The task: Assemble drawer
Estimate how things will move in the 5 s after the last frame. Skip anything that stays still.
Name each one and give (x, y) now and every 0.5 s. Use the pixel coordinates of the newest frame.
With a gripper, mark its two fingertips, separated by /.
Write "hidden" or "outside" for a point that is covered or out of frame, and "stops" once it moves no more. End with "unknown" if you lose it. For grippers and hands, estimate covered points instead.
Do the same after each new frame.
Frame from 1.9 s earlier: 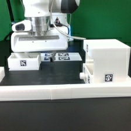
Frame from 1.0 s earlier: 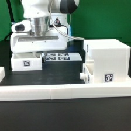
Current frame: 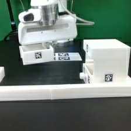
small white drawer with knob: (37, 54) (40, 54) (43, 55) (47, 57) (51, 58) (55, 59) (57, 61) (59, 62) (65, 62) (70, 62) (71, 63)
gripper: (49, 54)/(50, 54) (50, 52)/(51, 52) (50, 53)/(51, 52) (48, 54)/(49, 54) (48, 57)/(48, 56) (51, 58)/(51, 57) (51, 59)/(51, 59) (55, 60)/(55, 60) (61, 60)/(61, 60) (64, 60)/(64, 59) (64, 61)/(64, 60)

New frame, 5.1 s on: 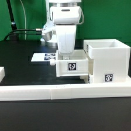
small white drawer with knob: (72, 63) (74, 62) (76, 63) (79, 62) (80, 62) (81, 62) (81, 62) (81, 62) (81, 62) (87, 62) (94, 62)
gripper: (65, 61)/(65, 60) (68, 60)/(68, 60) (69, 60)/(69, 60) (73, 60)/(73, 60) (74, 61)/(74, 60) (74, 59)/(72, 54) (67, 41)/(65, 36) (47, 47)/(46, 41) (46, 58)/(44, 50) (50, 62)/(49, 52) (65, 61)/(66, 51)

